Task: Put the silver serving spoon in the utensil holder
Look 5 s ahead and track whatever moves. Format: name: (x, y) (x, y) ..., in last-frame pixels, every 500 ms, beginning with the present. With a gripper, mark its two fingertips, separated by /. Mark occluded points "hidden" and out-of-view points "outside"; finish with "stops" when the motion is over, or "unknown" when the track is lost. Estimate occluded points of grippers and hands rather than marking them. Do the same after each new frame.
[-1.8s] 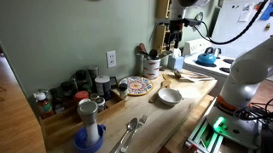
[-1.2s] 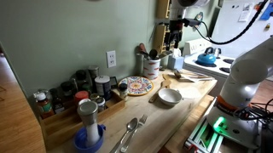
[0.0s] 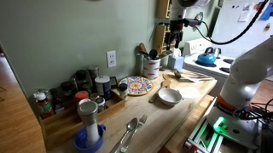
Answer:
gripper: (176, 48)/(168, 50) (184, 52)/(175, 55) (186, 58)/(177, 61) (186, 64)/(176, 67) (186, 64)/(175, 68) (180, 64)/(172, 67) (180, 69)/(172, 70) (178, 69)/(171, 70) (177, 71)/(171, 71) (176, 73)/(173, 73) (175, 73)/(174, 73)

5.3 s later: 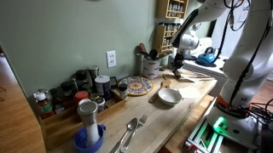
silver serving spoon: (189, 76) (188, 75) (187, 74) (187, 73) (187, 71) (187, 68) (186, 62) (179, 51) (174, 39) (173, 37) (166, 25)
gripper: (174, 73)/(173, 73) (173, 72)/(173, 72) (172, 71)/(172, 71) (171, 70)/(171, 70) (171, 68)/(170, 68) (172, 63)/(172, 63) (172, 55)/(172, 55) (169, 36)/(168, 36) (170, 19)/(170, 18) (170, 17)/(170, 16) (167, 1)/outside

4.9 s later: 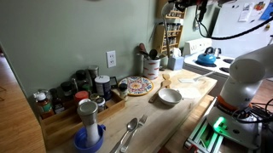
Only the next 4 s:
silver serving spoon: (166, 27) (162, 17) (159, 25) (157, 37) (156, 44) (154, 49) (151, 52) (148, 55) (147, 56)
gripper: (168, 4)/(168, 3) outside (164, 4)/(164, 3) (160, 17)/(160, 16) (158, 26)/(158, 25) (155, 34)/(155, 33) (157, 37)/(156, 32) (169, 37)/(165, 27) (183, 42)/(175, 36)

